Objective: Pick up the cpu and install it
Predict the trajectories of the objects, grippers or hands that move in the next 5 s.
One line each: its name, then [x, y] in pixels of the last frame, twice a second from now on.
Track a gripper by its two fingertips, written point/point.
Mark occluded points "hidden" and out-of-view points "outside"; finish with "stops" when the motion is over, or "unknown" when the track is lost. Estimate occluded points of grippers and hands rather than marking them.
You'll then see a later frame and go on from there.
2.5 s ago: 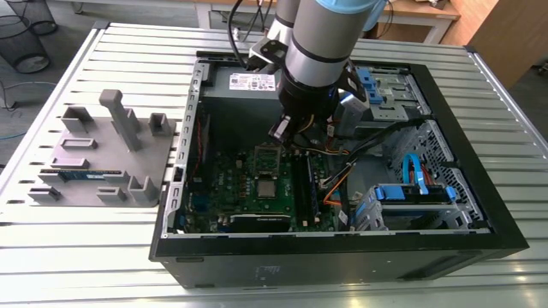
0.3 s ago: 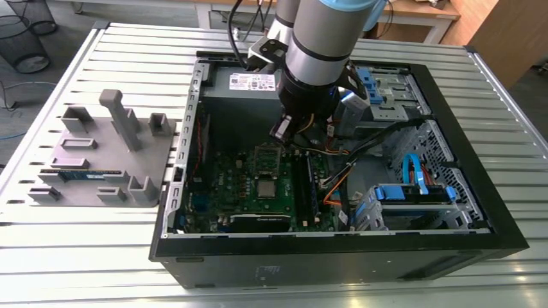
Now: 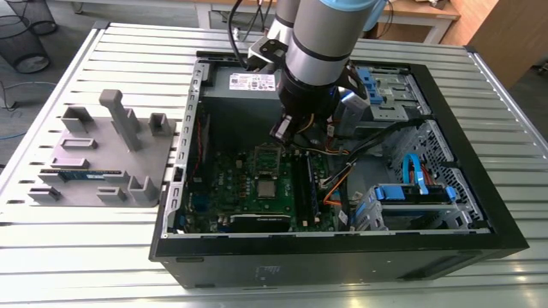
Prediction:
gripper: [287, 144]/[287, 144] [287, 144]/[287, 144] [287, 145]/[287, 145] [287, 145]/[287, 146] [287, 146]/[287, 147] [287, 148]/[287, 148] [287, 148]/[287, 149] [286, 149]/[286, 150] [286, 151]/[286, 151] stops

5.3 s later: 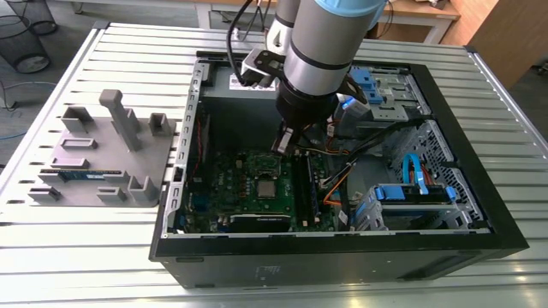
metal CPU socket cover: [266, 166] [266, 171] [266, 177] [266, 182] [266, 188] stops
gripper: [285, 157]/[285, 157] [285, 159]/[285, 159] [285, 162]/[285, 162] [285, 164]/[285, 164] [285, 165]/[285, 165] [285, 165]/[285, 165] [285, 165]/[285, 165] [283, 166]/[283, 166] [281, 167]/[281, 168] stops

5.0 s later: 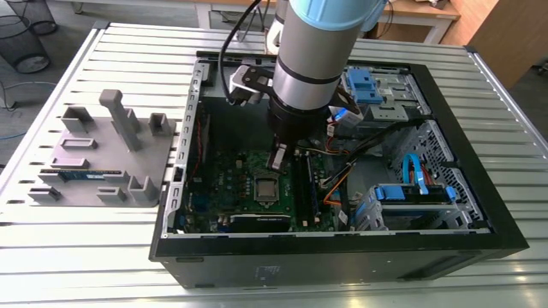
gripper: [281, 171]/[280, 171] [279, 171]/[278, 172] [278, 171]/[278, 172] [278, 171]/[278, 171] [278, 171]/[278, 171] [279, 165]/[279, 165] [279, 165]/[279, 165] [279, 165]/[279, 165] [279, 165]/[279, 165] [279, 162]/[279, 163] [280, 159]/[280, 160]

